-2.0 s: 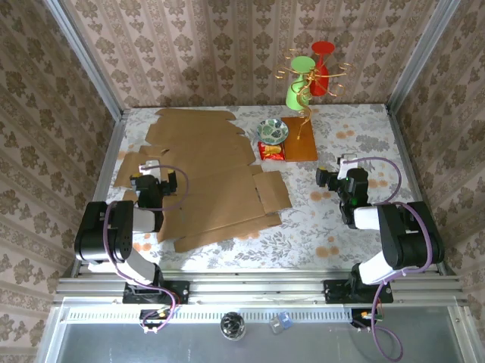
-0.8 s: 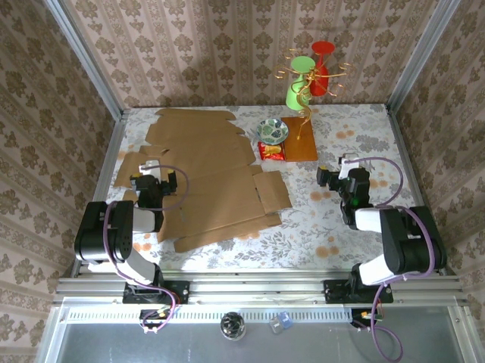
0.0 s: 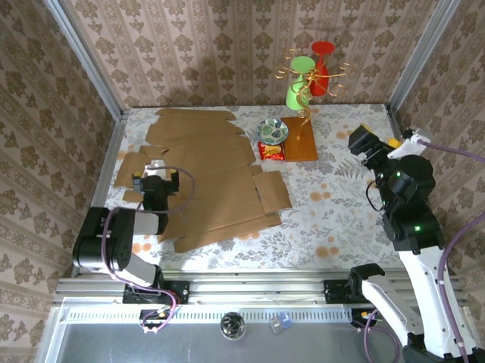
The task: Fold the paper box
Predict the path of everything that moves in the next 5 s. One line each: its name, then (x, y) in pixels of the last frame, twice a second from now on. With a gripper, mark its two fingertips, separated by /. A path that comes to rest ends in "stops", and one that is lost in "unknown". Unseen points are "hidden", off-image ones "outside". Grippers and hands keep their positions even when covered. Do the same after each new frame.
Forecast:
brown cardboard box: (213, 185) (213, 185) (213, 185) (213, 185) (214, 185) (215, 182) (217, 179) (217, 178) stops
robot's left gripper: (142, 172)/(169, 170) (138, 170)/(157, 154) (167, 251)/(177, 234) (172, 247)/(176, 233) (173, 238)/(175, 228) (176, 228)/(176, 228) (179, 217)/(179, 217) stops
robot's right gripper: (361, 125)/(389, 139) (332, 156)/(348, 171) (292, 186)/(304, 201) (286, 195)/(295, 210) (283, 197)/(292, 213) (267, 213)/(276, 230) (250, 214)/(257, 231) (237, 205)/(241, 218) (238, 205)/(240, 212) (236, 203)/(238, 208) (235, 199)/(236, 202)

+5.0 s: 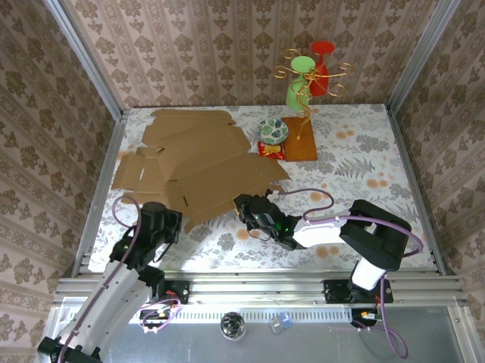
brown cardboard box: (214, 175) (212, 165) (217, 143) (257, 131) (315, 140) (316, 165) (311, 186) (307, 187) (308, 187) stops
robot's left gripper: (181, 215)/(181, 215) (175, 204)/(179, 191) (140, 170)/(150, 156) (117, 143)/(129, 132) (165, 138)/(175, 130) (198, 159)/(207, 152) (207, 170)/(215, 165) (214, 173)/(222, 170) (223, 167)/(232, 167) (235, 155)/(244, 159) (244, 159)/(251, 165)
robot's right gripper: (235, 199)/(236, 202) (229, 182)/(229, 183) (221, 122)/(221, 123) (250, 102)/(250, 103) (327, 99)/(327, 100) (327, 127)/(327, 128) (315, 145)/(315, 146) (311, 147)/(311, 148) (311, 146)/(311, 147) (309, 142)/(309, 142) (307, 139)/(307, 140)

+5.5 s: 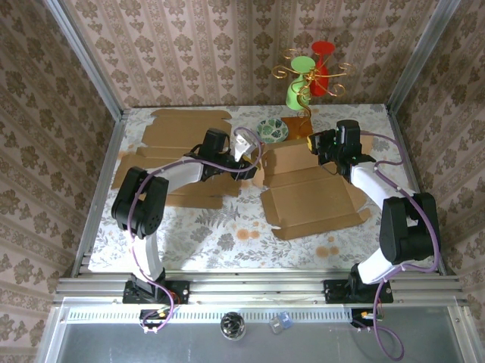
brown cardboard box: (313, 186) (313, 188) (311, 189) (309, 190) (307, 190) (306, 190) (305, 190) (302, 192) (295, 186) (281, 165) (270, 147)
robot's left gripper: (254, 164)/(258, 170) (259, 168)/(264, 174) (257, 169)/(263, 174) (258, 168)/(265, 173) (258, 167)/(265, 171) (259, 166)/(265, 168) (259, 165)/(262, 166) (259, 166)/(260, 166) (252, 158)/(253, 158) (235, 144)/(236, 144) (232, 143)/(233, 143)
robot's right gripper: (308, 139)/(308, 140) (307, 140)/(307, 140) (306, 144)/(306, 145) (304, 145)/(304, 145) (304, 147)/(304, 148) (304, 148)/(304, 149) (303, 149)/(303, 150) (304, 151)/(304, 155) (329, 127)/(330, 146) (363, 109)/(369, 124) (347, 87)/(354, 98)

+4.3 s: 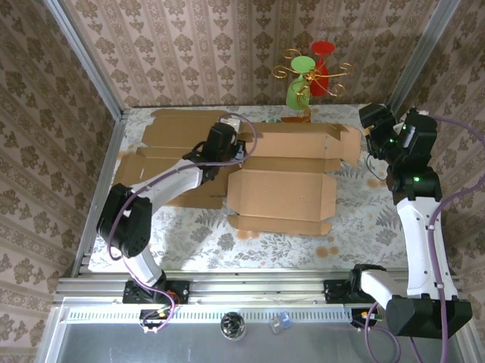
brown cardboard box: (287, 176) (271, 147) (268, 147) (265, 149) (265, 149) (266, 146) (265, 142) (264, 141) (263, 144) (262, 149) (262, 151)
robot's left gripper: (240, 144)/(241, 144) (229, 140)/(229, 140) (234, 148)/(235, 147) (234, 152)/(235, 152) (233, 153)/(234, 153) (234, 147)/(234, 147) (234, 146)/(234, 146) (234, 146)/(235, 145) (233, 149)/(234, 148) (235, 152)/(235, 152) (235, 153)/(235, 153)
robot's right gripper: (362, 109)/(366, 126) (352, 105)/(360, 118) (337, 72)/(343, 79) (299, 82)/(303, 85) (288, 89)/(294, 92) (325, 113)/(328, 126) (301, 110)/(302, 123) (291, 109)/(293, 120) (336, 81)/(339, 89) (299, 80)/(303, 85) (289, 92)/(295, 93)

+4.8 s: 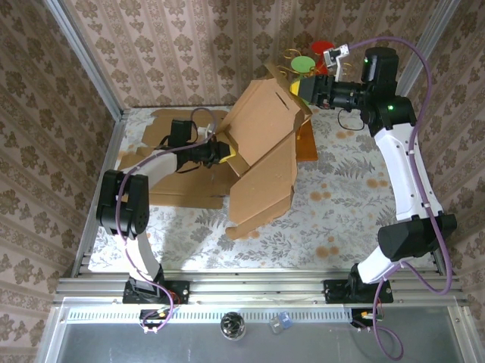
brown cardboard box: (262, 150) (262, 152) (262, 155) (267, 160) (270, 163) (274, 168) (275, 186) (274, 196) stops
robot's left gripper: (235, 154)/(235, 153) (235, 153)/(235, 153) (234, 156)/(234, 155) (234, 158)/(234, 157) (233, 159)/(233, 159) (234, 158)/(234, 158) (226, 165)/(227, 165) (231, 170)/(232, 169) stops
robot's right gripper: (291, 88)/(296, 91) (283, 96)/(292, 95) (280, 105)/(291, 101) (276, 114)/(288, 108) (283, 114)/(289, 110) (299, 111)/(299, 111) (309, 143)/(310, 143) (312, 161)/(313, 161) (313, 172)/(314, 172) (308, 174)/(314, 174) (306, 172)/(316, 173)

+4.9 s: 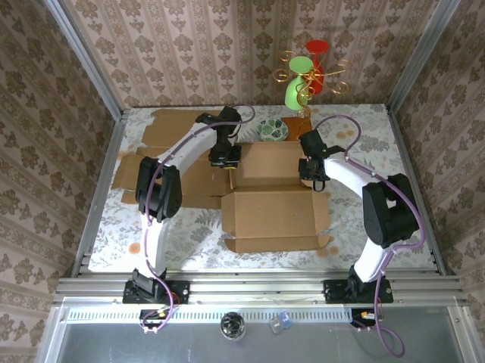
brown cardboard box: (275, 197) (274, 198) (273, 199) (275, 201) (276, 201) (276, 202) (277, 204) (281, 201) (290, 189) (299, 183) (302, 180)
robot's left gripper: (232, 167)/(232, 167) (231, 168)/(232, 168) (232, 168)/(232, 168) (236, 169)/(237, 169) (235, 168)/(237, 168) (235, 167)/(241, 167) (230, 164)/(245, 164) (227, 160)/(241, 158) (225, 162)/(240, 161) (212, 190)/(227, 184) (240, 191)/(251, 182)
robot's right gripper: (306, 173)/(316, 173) (306, 168)/(315, 169) (309, 170)/(311, 170) (316, 175)/(317, 175) (316, 174)/(317, 174) (318, 178)/(319, 178) (322, 183)/(323, 183) (335, 186)/(337, 187) (342, 198)/(343, 199) (339, 219)/(340, 220) (334, 222)/(334, 223)

